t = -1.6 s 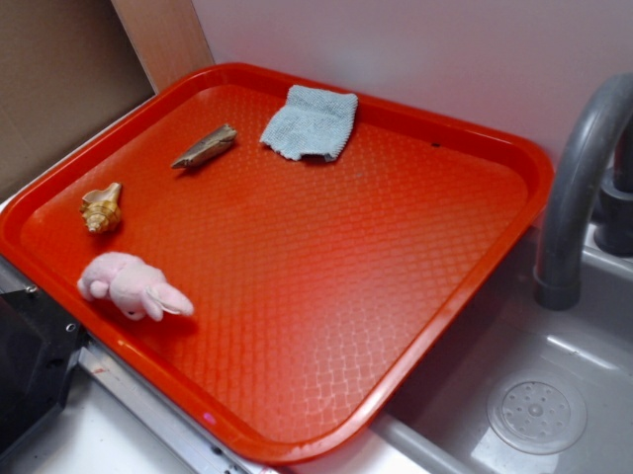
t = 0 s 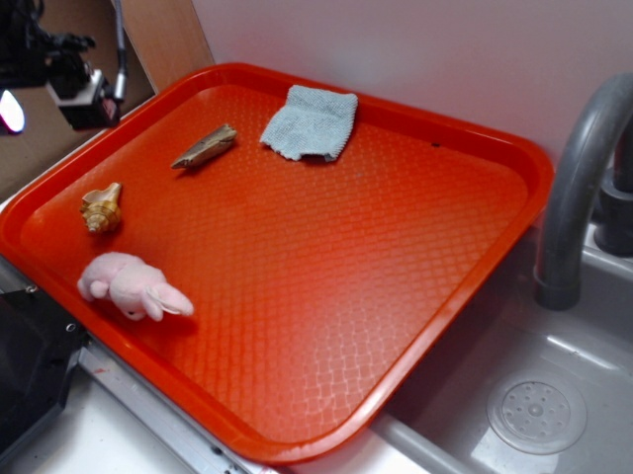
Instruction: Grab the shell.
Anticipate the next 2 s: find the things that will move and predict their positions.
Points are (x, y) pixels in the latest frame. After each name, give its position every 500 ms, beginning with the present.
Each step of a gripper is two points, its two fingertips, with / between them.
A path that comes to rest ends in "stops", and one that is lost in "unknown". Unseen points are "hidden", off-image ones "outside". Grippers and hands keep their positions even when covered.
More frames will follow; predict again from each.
brown spiral seashell: (102, 209) (102, 209) (99, 202) (96, 192) (93, 183)
robot's right gripper: (23, 113)/(100, 106) (47, 156)/(121, 154) (74, 195)/(143, 200) (97, 196)/(155, 200) (97, 199)/(143, 202)

